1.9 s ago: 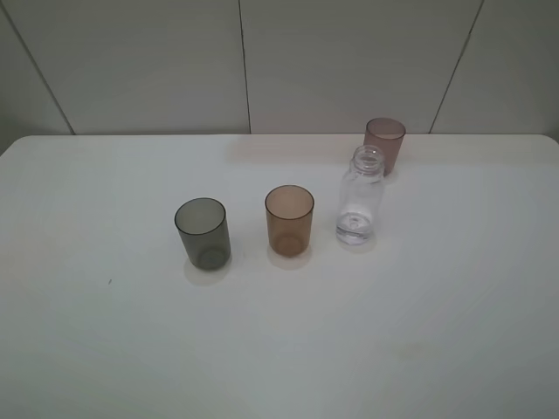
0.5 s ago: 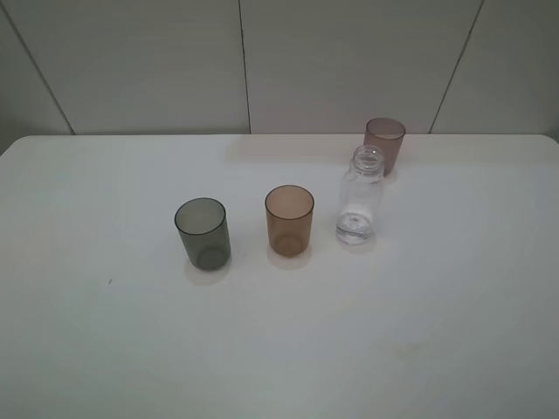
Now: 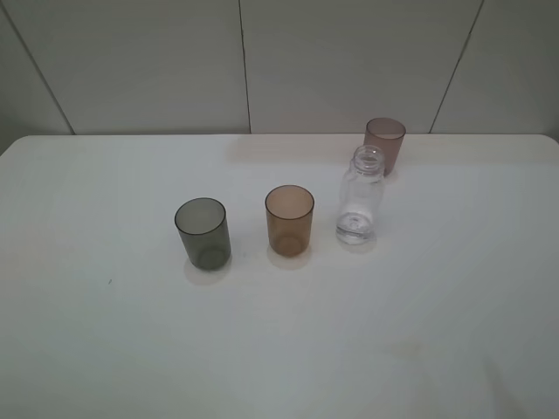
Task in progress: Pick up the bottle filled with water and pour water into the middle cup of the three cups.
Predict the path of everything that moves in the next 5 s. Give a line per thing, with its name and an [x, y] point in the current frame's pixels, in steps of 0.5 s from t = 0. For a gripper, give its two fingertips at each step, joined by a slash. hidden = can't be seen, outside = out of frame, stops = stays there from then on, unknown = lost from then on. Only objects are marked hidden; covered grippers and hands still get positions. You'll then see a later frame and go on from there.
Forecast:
clear plastic bottle: [361, 196] [361, 196] [361, 196] [361, 196] [361, 196] [361, 196] [363, 196] [366, 196] [371, 195] [393, 181] [393, 171]
black robot gripper: outside [430, 157]/[483, 139] [388, 181]/[443, 162] [346, 204]/[402, 185] [325, 207]/[382, 190] [325, 206]/[380, 192] [329, 204]/[380, 192] [335, 200]/[379, 192] [341, 198]/[380, 191] [363, 192]/[406, 180] [362, 190]/[406, 167]

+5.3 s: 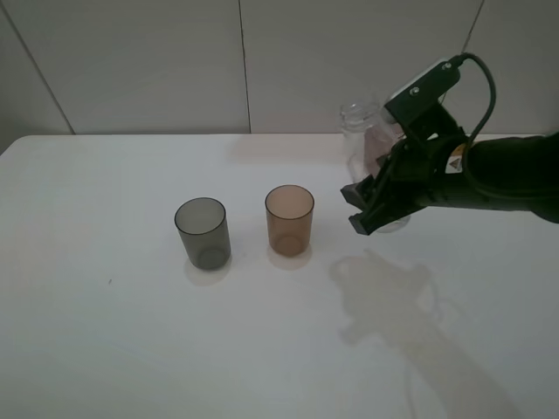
clear plastic bottle: [376, 168] [364, 182] [362, 183] [363, 183] [364, 182] [362, 181] [360, 173] [358, 171] [357, 172] [356, 167] [354, 161]
black robot gripper: [344, 192]/[384, 160] [343, 209]/[377, 165] [348, 213]/[374, 164] [354, 214]/[373, 161] [359, 215]/[372, 158] [363, 211]/[368, 153] [362, 203]/[362, 141] [362, 201]/[357, 139] [362, 203]/[353, 140] [362, 198]/[348, 136] [361, 191]/[344, 129]

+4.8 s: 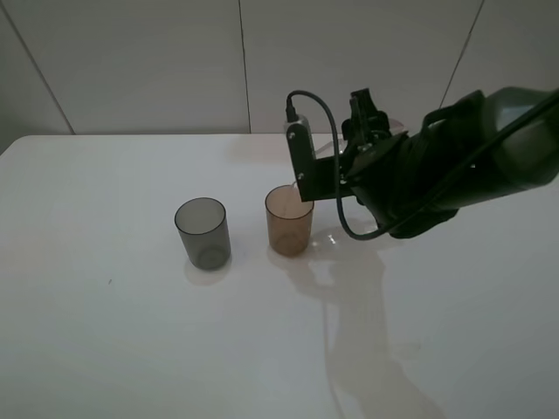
clear plastic bottle: [355, 161] [354, 160] [353, 158] [352, 160] [351, 159] [350, 159] [349, 156] [347, 152] [354, 158] [368, 169] [383, 181]
black robot gripper: [361, 192]/[346, 130] [361, 190]/[343, 128] [361, 189]/[339, 127] [360, 189]/[333, 130] [359, 187]/[330, 131] [359, 187]/[328, 131] [358, 186]/[327, 128] [341, 182]/[344, 129] [332, 180]/[364, 141] [341, 183]/[375, 159] [349, 185]/[386, 176]

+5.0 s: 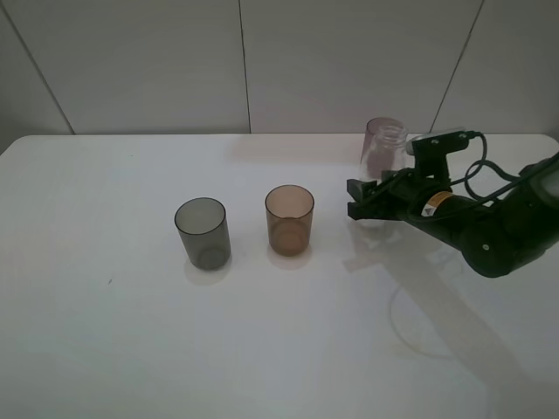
clear plastic bottle: [383, 181] [379, 187] [376, 193] stops
black robot gripper: [349, 185]/[386, 176] [347, 193]/[386, 183] [344, 184]/[393, 171] [359, 148]/[414, 134] [415, 139]/[472, 117] [471, 131]/[530, 99] outside outside outside outside outside

